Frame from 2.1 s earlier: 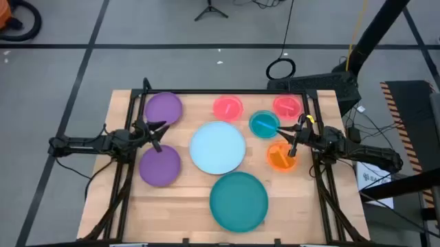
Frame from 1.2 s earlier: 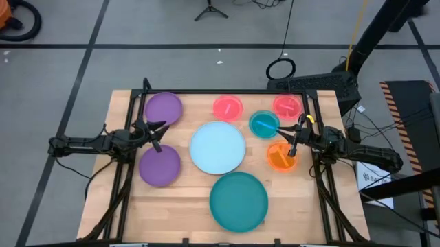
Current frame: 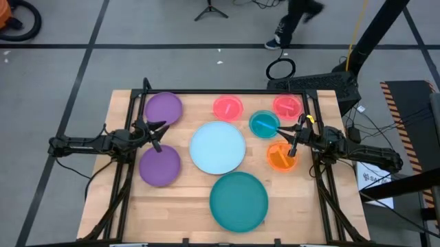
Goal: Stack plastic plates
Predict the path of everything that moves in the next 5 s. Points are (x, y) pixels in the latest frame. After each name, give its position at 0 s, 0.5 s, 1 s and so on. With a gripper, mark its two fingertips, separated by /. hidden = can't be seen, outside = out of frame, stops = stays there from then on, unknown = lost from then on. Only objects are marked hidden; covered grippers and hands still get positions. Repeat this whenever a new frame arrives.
robot's left gripper: (166, 123)/(169, 127) (164, 118)/(166, 121) (157, 110)/(159, 114) (157, 110)/(159, 113) (161, 114)/(165, 119) (150, 104)/(153, 108) stops
robot's right gripper: (276, 131)/(277, 129) (278, 127)/(279, 125) (271, 121)/(272, 121) (254, 133)/(254, 133) (254, 162)/(254, 162) (252, 166)/(252, 166) (246, 167)/(246, 166) (240, 171)/(240, 163) (236, 177)/(237, 168) (252, 179)/(254, 170) (251, 177)/(253, 170)

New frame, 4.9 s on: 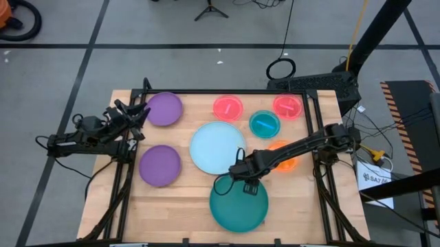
large teal plate: (239, 202) (239, 202) (243, 209) (233, 190) (224, 170) (217, 145) (217, 137) (217, 139) (217, 140) (217, 145) (217, 146)
robot's right gripper: (252, 177)/(253, 170) (249, 178)/(251, 172) (251, 179)/(251, 178) (249, 169)/(249, 168) (232, 140)/(232, 140) (232, 122)/(232, 122) (234, 118)/(234, 118) (234, 121)/(234, 121) (235, 123)/(235, 123) (233, 124)/(236, 122) (225, 125)/(227, 122)

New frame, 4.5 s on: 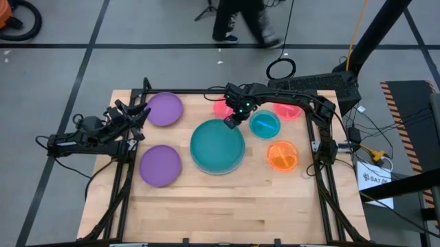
robot's left gripper: (148, 104)/(151, 108) (148, 104)/(151, 109) (148, 105)/(151, 109) (149, 105)/(152, 109) (149, 105)/(152, 109) (150, 107)/(153, 111) (171, 114)/(173, 119) (173, 120)/(177, 123) (171, 113)/(174, 118) (169, 113)/(172, 116) (174, 116)/(178, 118)
robot's right gripper: (233, 124)/(236, 122) (225, 125)/(227, 122) (217, 135)/(217, 134) (218, 141)/(218, 141) (219, 145)/(219, 145) (222, 137)/(222, 136) (231, 134)/(231, 133) (237, 124)/(237, 124) (242, 132)/(242, 132) stops

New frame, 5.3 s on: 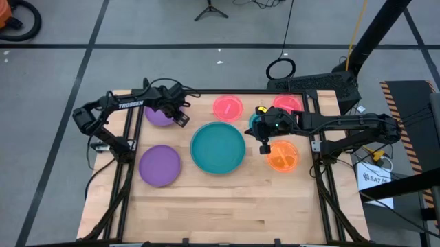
purple plate: (164, 109) (163, 109) (163, 108) (165, 107) (184, 110) (210, 129) (218, 134) (218, 138) (217, 140) (218, 142) (218, 144)
robot's left gripper: (176, 116)/(180, 119) (176, 118)/(180, 121) (177, 119)/(178, 120) (177, 119)/(177, 119) (187, 127)/(187, 127) (210, 148)/(210, 148) (216, 153)/(216, 153) (216, 156)/(216, 156) (214, 155)/(214, 156) (214, 155)/(214, 157) (212, 152)/(213, 159)

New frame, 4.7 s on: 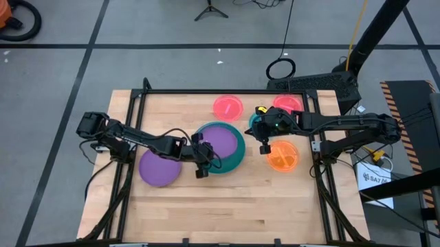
purple plate: (160, 165) (160, 165) (160, 165) (160, 165) (160, 165) (160, 165) (160, 162) (162, 157) (170, 152) (181, 148) (196, 147)
robot's left gripper: (212, 153)/(213, 158) (209, 153)/(210, 160) (183, 161)/(185, 168) (173, 177)/(174, 183) (167, 179)/(169, 185) (167, 180)/(169, 185) (166, 180)/(166, 180) (168, 175)/(168, 175) (173, 170)/(173, 170) (179, 166)/(179, 166) (195, 165)/(195, 165)

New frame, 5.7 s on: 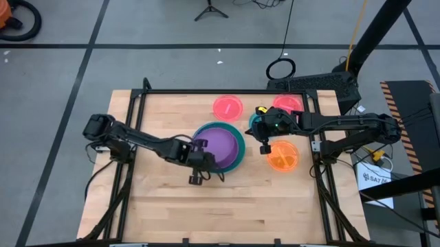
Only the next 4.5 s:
robot's left gripper: (208, 164)/(208, 164) (210, 162)/(209, 163) (210, 162)/(209, 164) (208, 153)/(207, 159) (198, 130)/(197, 136) (198, 108)/(199, 115) (190, 107)/(191, 113) stops
robot's right gripper: (245, 132)/(245, 132) (245, 132)/(245, 132) (245, 132)/(245, 132) (246, 131)/(246, 131) (255, 130)/(255, 130) (272, 127)/(272, 127) (278, 124)/(281, 123) stops

